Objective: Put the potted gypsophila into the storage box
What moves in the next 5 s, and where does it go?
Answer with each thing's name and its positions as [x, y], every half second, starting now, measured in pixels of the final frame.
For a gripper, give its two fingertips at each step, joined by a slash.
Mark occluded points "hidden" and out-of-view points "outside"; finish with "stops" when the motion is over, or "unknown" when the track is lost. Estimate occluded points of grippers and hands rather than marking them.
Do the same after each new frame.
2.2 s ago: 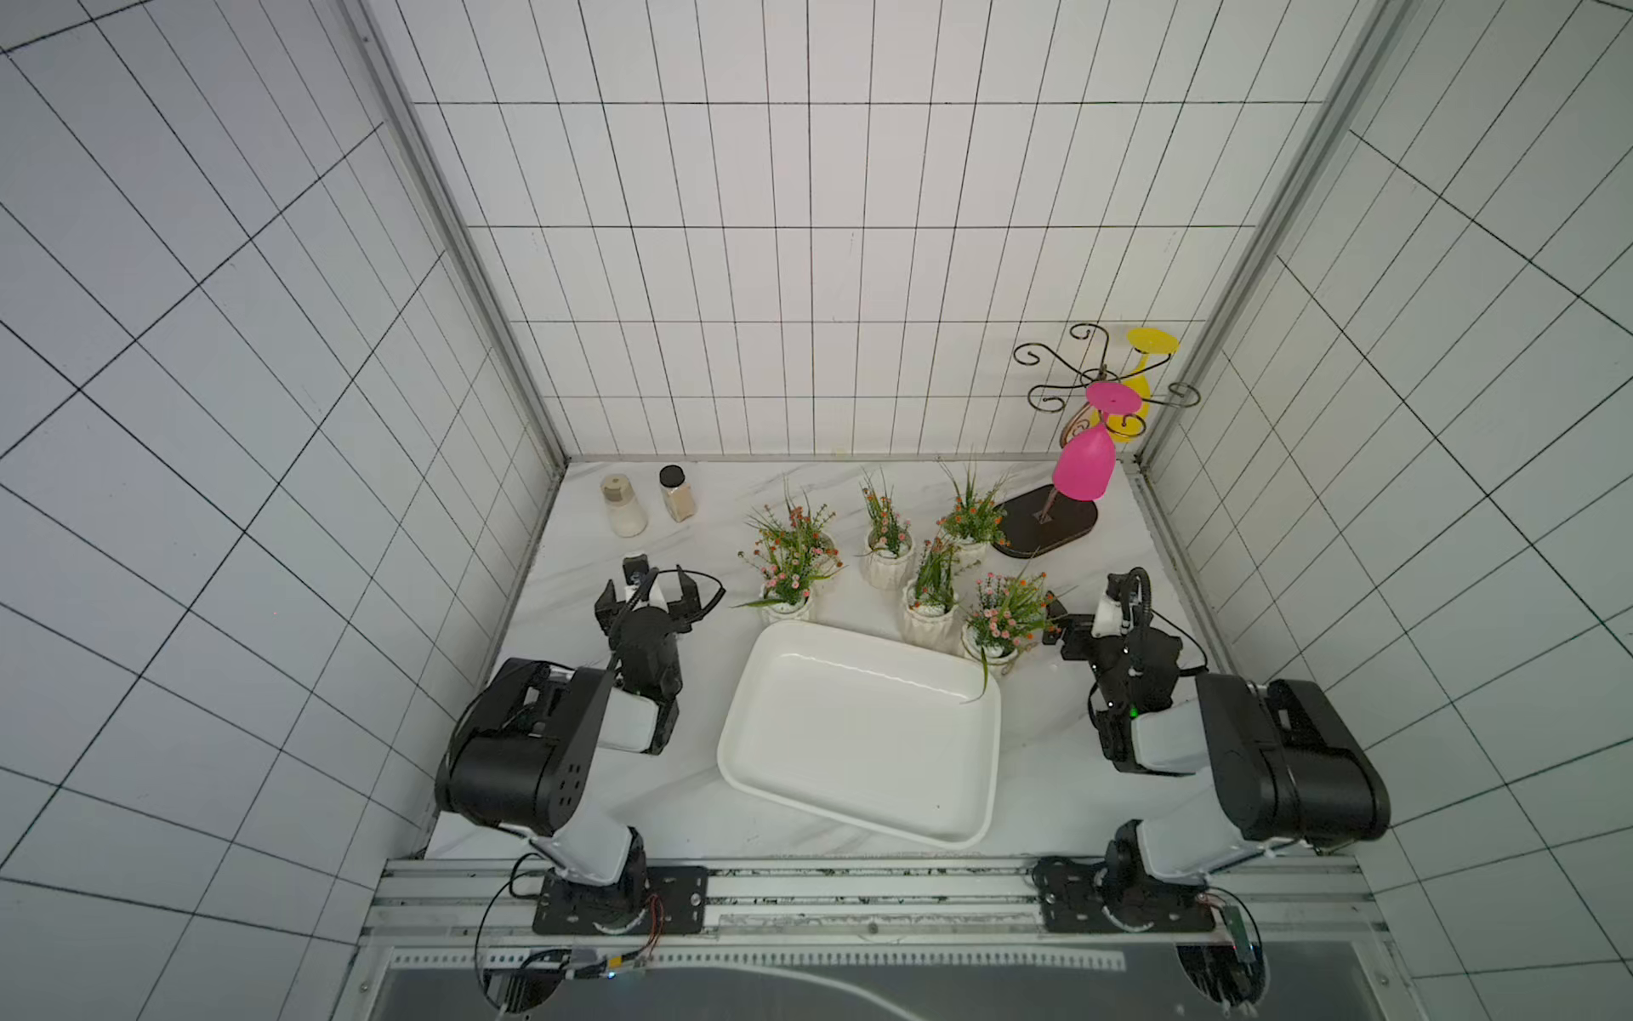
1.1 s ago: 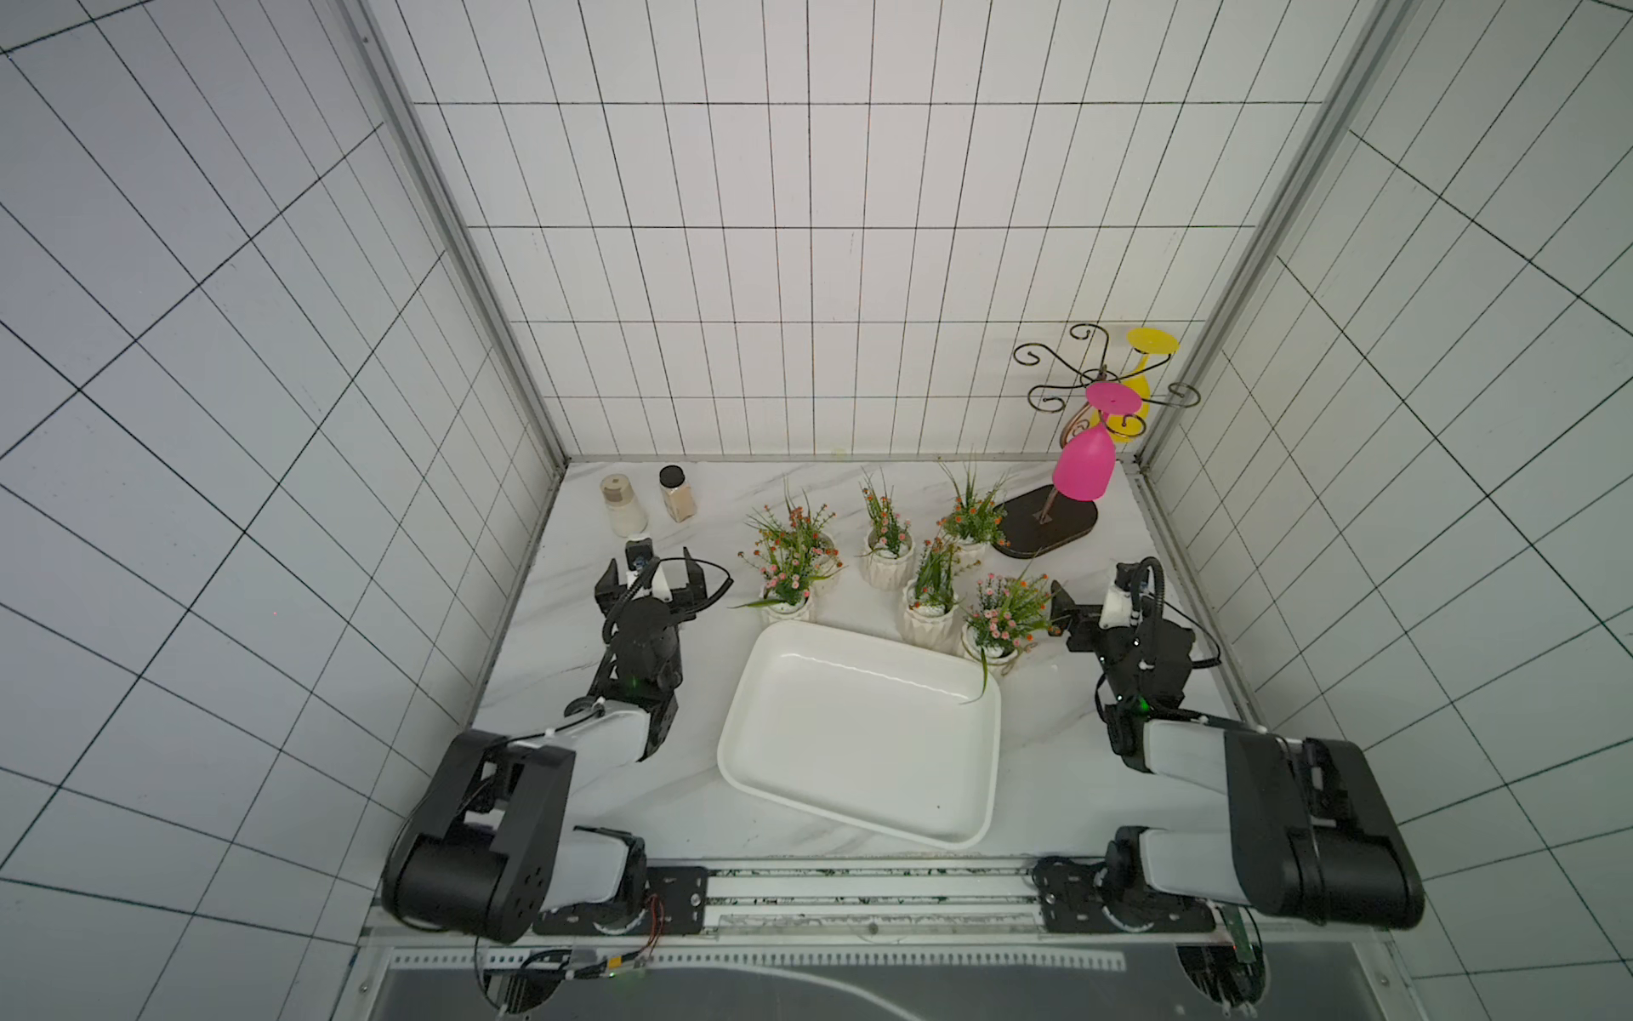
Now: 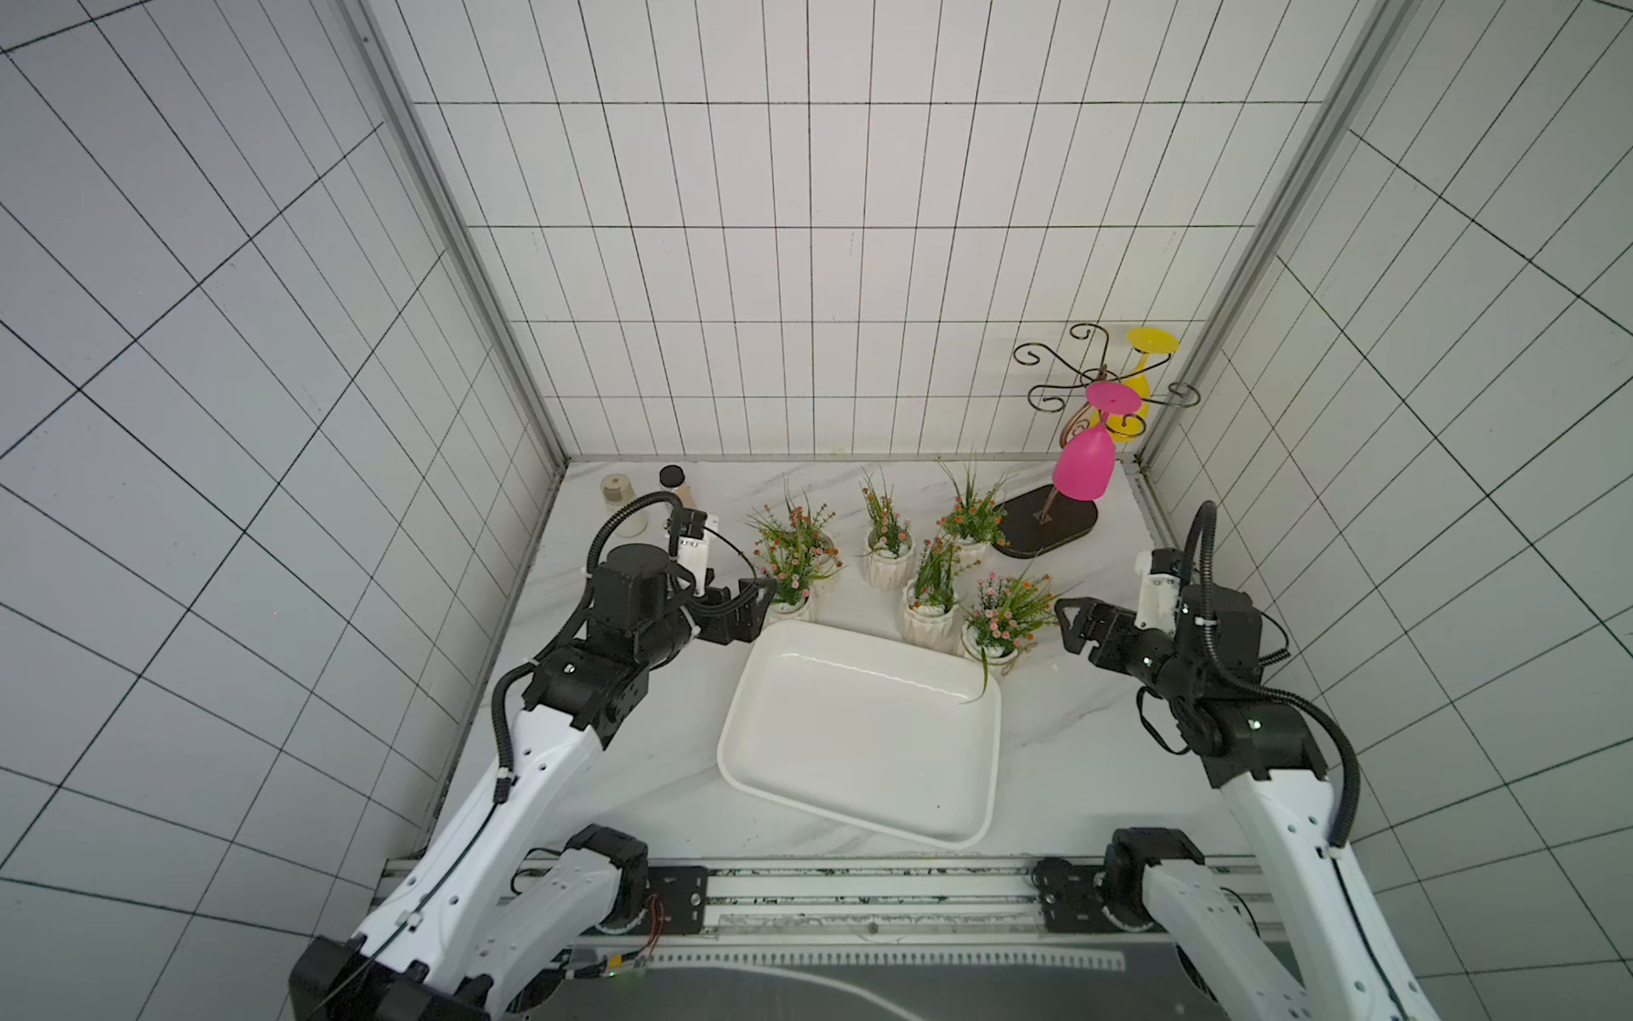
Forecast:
robot's left gripper: [715, 574]/[773, 585] [742, 591]/[795, 606] [750, 600]/[801, 616] [751, 598]/[801, 614] [750, 598]/[801, 614] [746, 597]/[796, 611] stops
robot's right gripper: [1056, 605]/[1112, 621] [1033, 658]/[1084, 682] [1008, 676]/[1058, 697] [989, 673]/[1039, 689] [973, 665]/[1028, 678] [967, 651]/[1025, 662] [960, 635]/[1018, 644] [959, 637]/[1017, 642] [962, 633]/[1017, 636] [970, 630]/[1023, 633] [979, 635]/[1033, 636]

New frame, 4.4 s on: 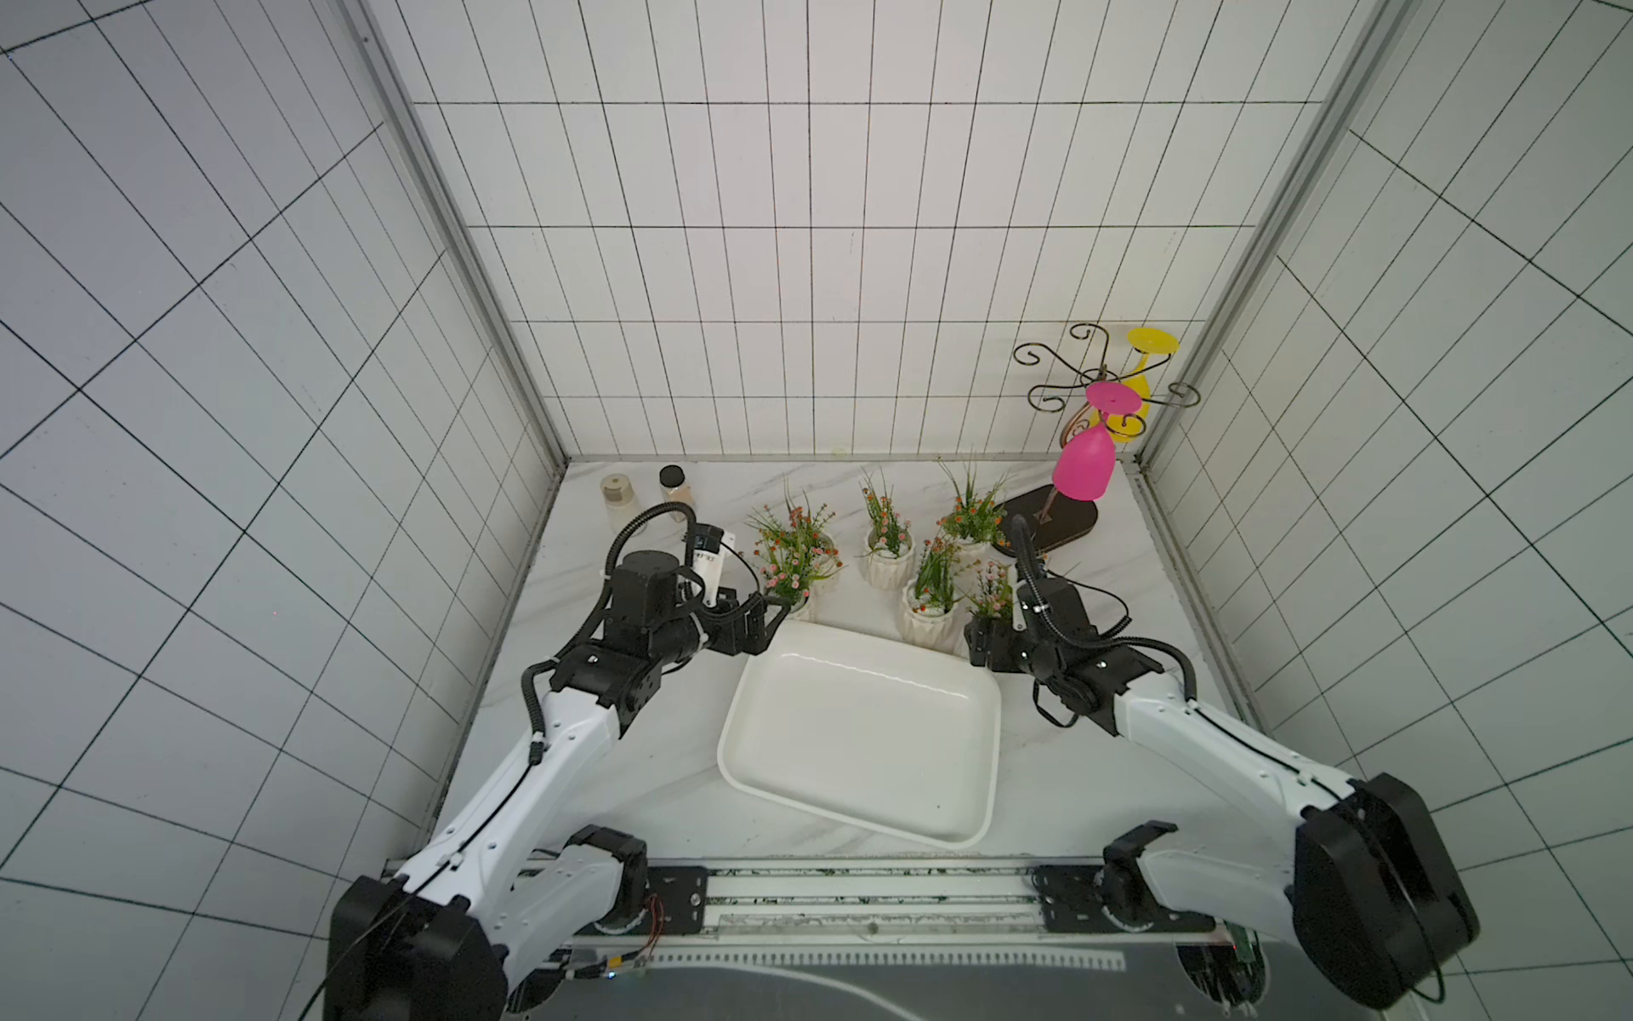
potted gypsophila with pink flowers: [995, 623] [1003, 626] [1011, 630] [1016, 633] [1008, 636] [971, 646] [921, 664] [876, 677] [849, 677] [823, 670] [804, 663]
robot's left gripper: [737, 594]/[788, 605] [736, 594]/[786, 604] [735, 594]/[785, 604] [735, 594]/[785, 604] [734, 594]/[784, 603] [732, 608]/[782, 613] [723, 625]/[774, 624] [713, 634]/[761, 630] [700, 639]/[741, 633] stops
robot's right gripper: [968, 631]/[1021, 634] [977, 634]/[1030, 636] [990, 641]/[1046, 641] [992, 654]/[1046, 649] [981, 657]/[1031, 644] [945, 671]/[987, 644] [896, 698]/[927, 655] [864, 713]/[888, 661] [843, 718]/[862, 664] [818, 712]/[836, 658] [800, 706]/[817, 652]

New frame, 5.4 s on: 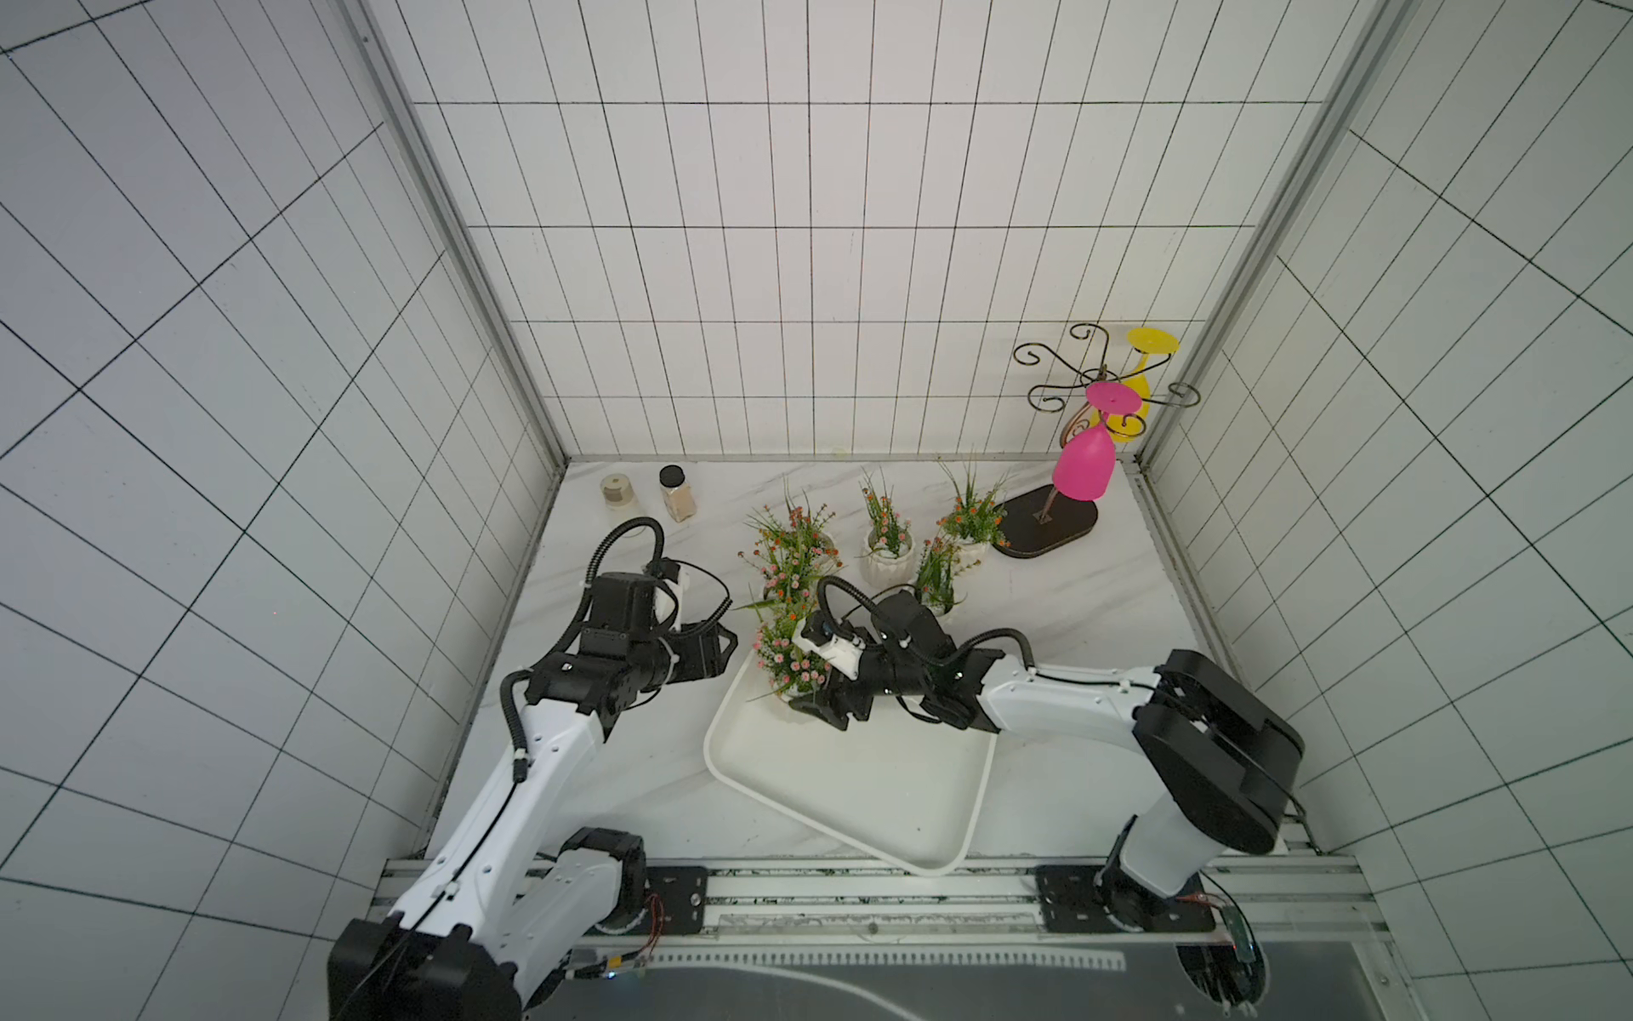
robot's left gripper: [697, 647]/[735, 641] [697, 647]/[735, 641] [696, 647]/[736, 641] [694, 648]/[738, 641] [694, 648]/[741, 641] [695, 632]/[741, 629] [714, 615]/[755, 617] [787, 621]/[824, 638] [809, 585]/[850, 605] stops
robot's right gripper: [790, 702]/[808, 649] [783, 700]/[801, 649] [779, 702]/[799, 644] [774, 687]/[795, 624] [807, 690]/[830, 625] [876, 673]/[909, 616] [921, 652]/[967, 613] [951, 649]/[1004, 626] [953, 664]/[1003, 644] [935, 642]/[981, 615] [925, 624]/[971, 593]

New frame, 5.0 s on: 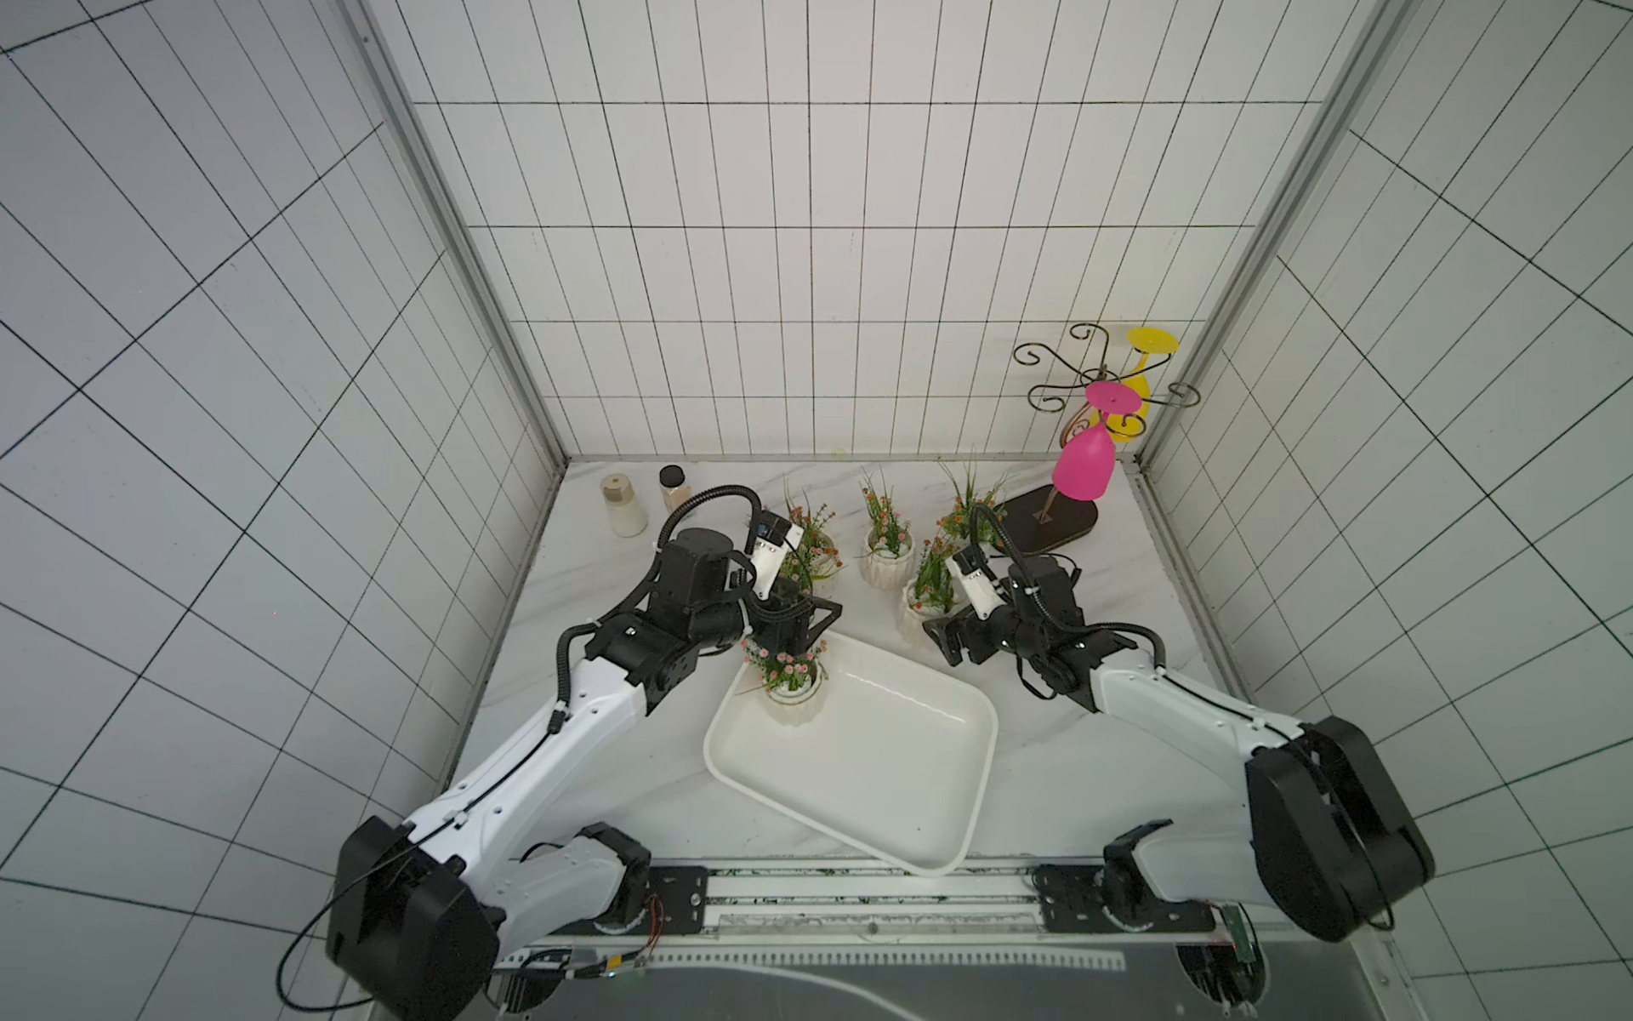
robot's right gripper: [926, 625]/[972, 594] [916, 624]/[961, 592] [910, 621]/[955, 590] [904, 618]/[948, 587] [896, 609]/[941, 579] [897, 602]/[939, 575] [894, 604]/[939, 575] [893, 602]/[938, 572] [892, 602]/[936, 574] [894, 601]/[934, 576] [898, 588]/[937, 563]

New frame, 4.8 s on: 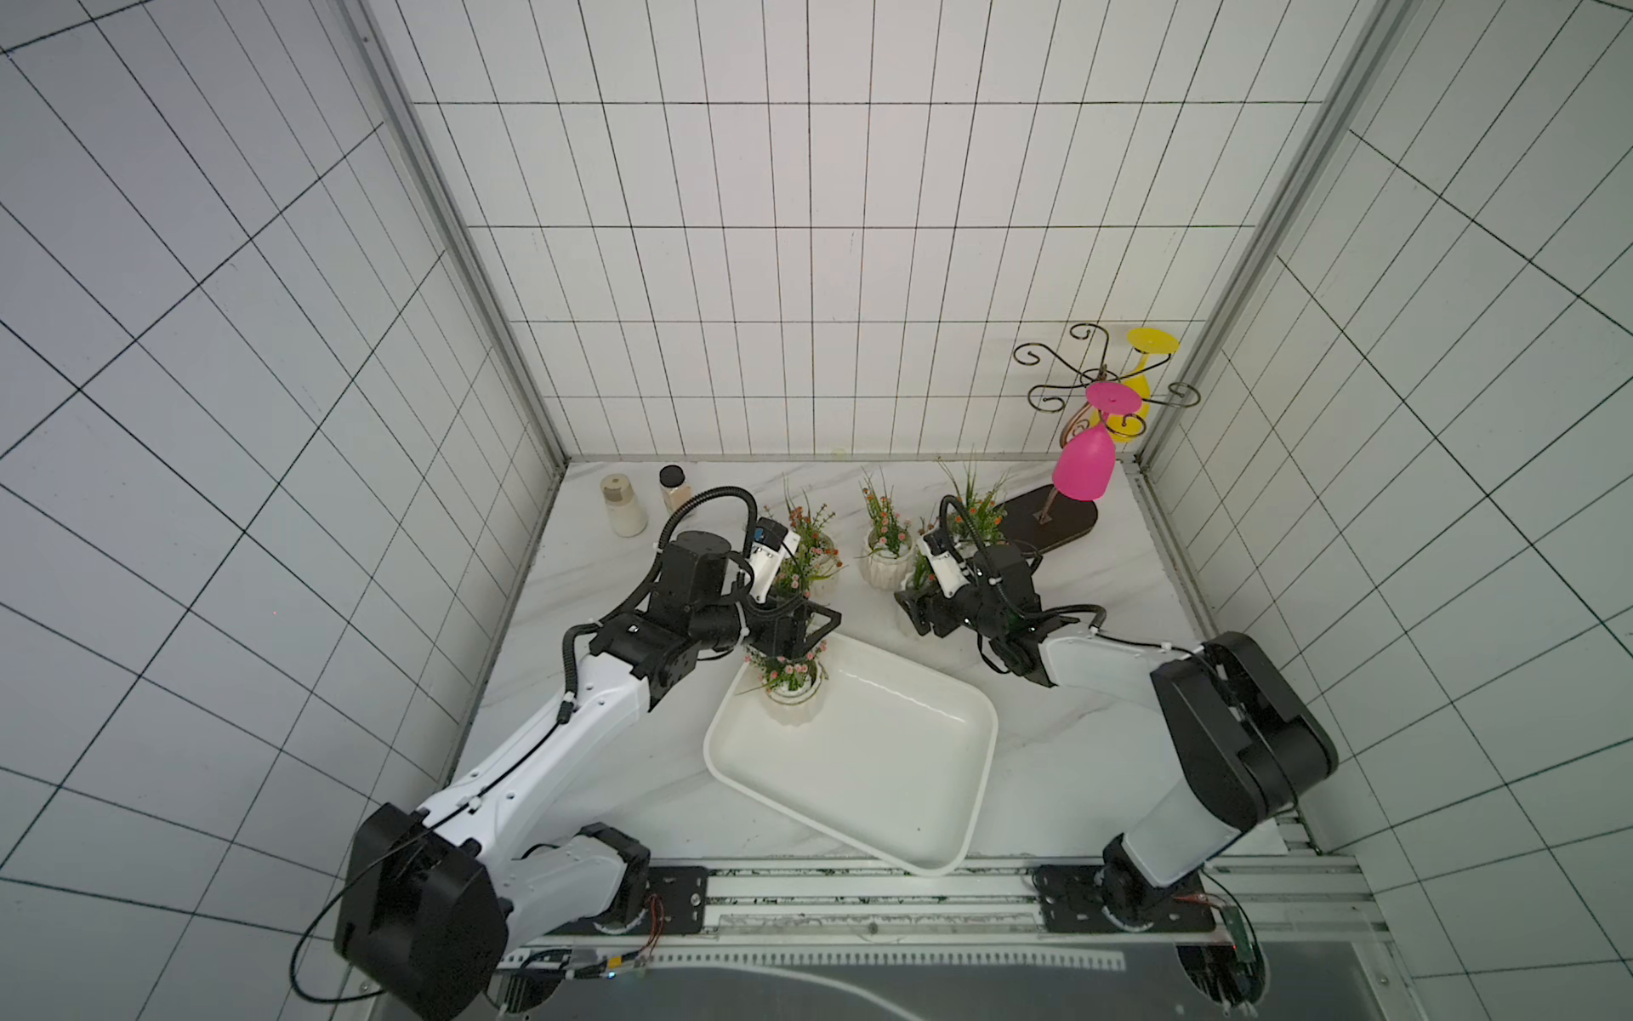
potted gypsophila with upright leaves: [924, 585] [931, 576] [936, 571] [928, 599] [914, 632] [899, 660] [892, 667] [884, 673] [877, 676] [869, 678] [864, 679]
robot's right gripper: [897, 594]/[936, 569] [902, 582]/[942, 555] [906, 578]/[947, 549] [897, 614]/[934, 578] [881, 656]/[910, 613] [874, 691]/[897, 643] [867, 693]/[887, 642] [859, 703]/[878, 651] [851, 702]/[872, 653] [843, 703]/[865, 655] [837, 705]/[860, 658]

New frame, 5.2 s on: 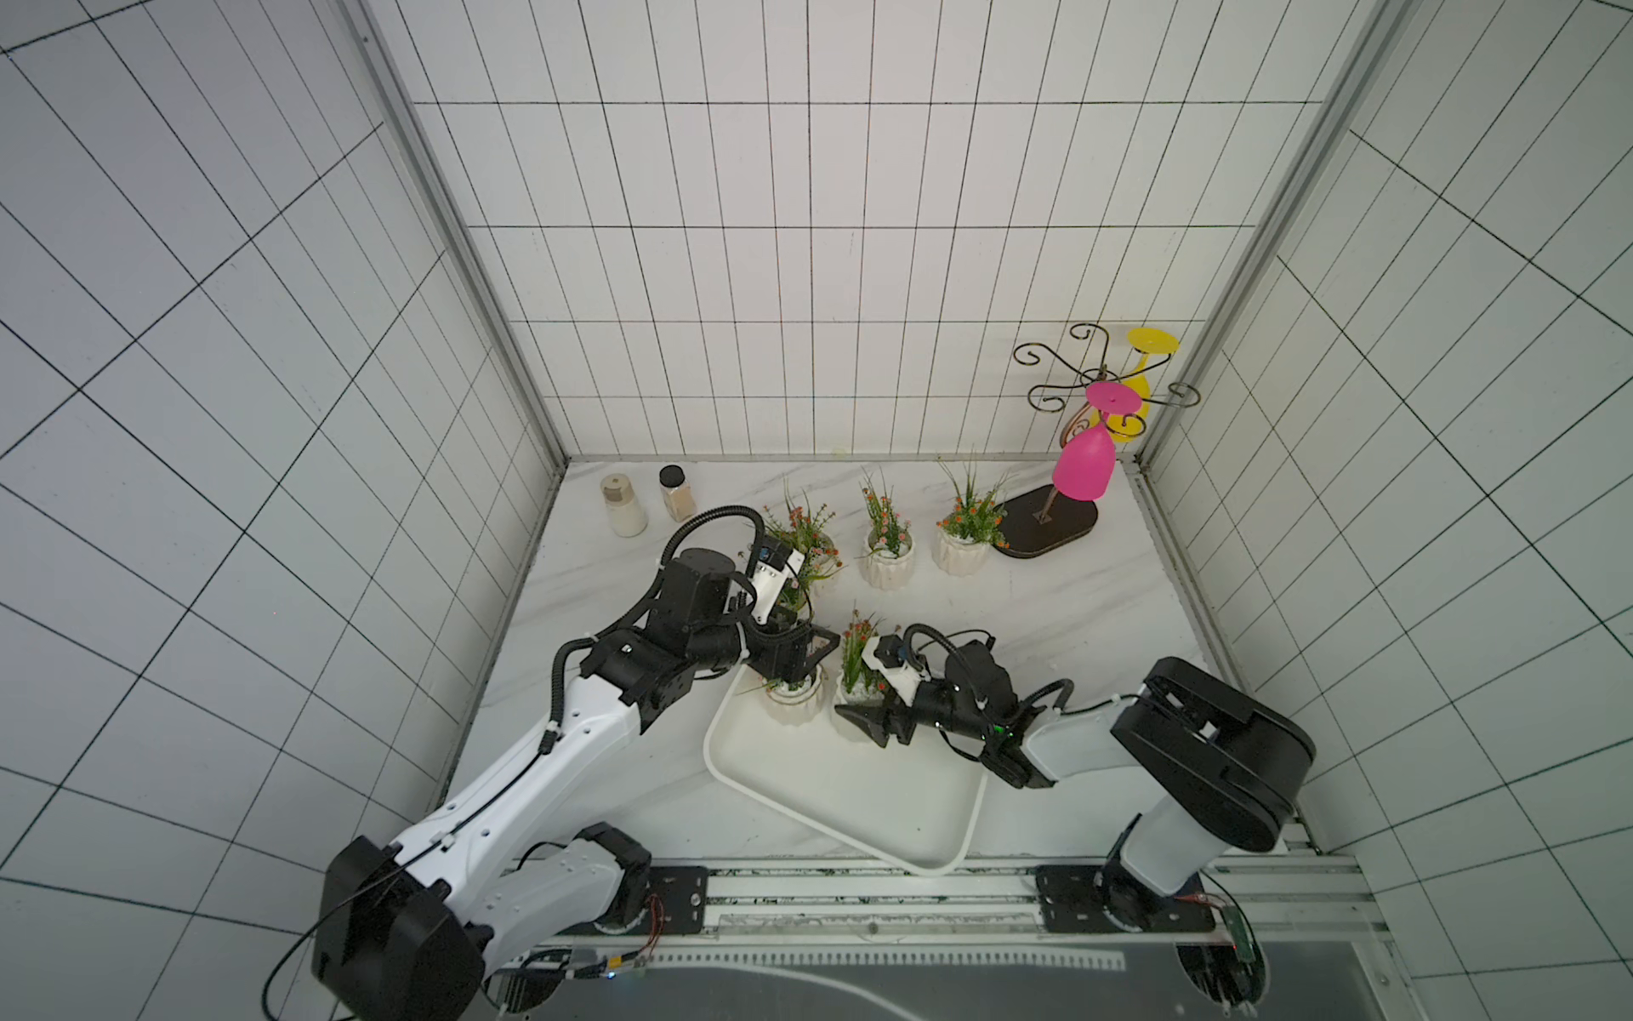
robot's right gripper: [836, 706]/[859, 659] [830, 702]/[852, 655] [821, 703]/[849, 646] [853, 671]/[887, 614] [956, 651]/[988, 651] [990, 702]/[1021, 713] [988, 721]/[1004, 727] [996, 715]/[1004, 718] [998, 693]/[1014, 698] [988, 698]/[1007, 706] [987, 710]/[1005, 718]

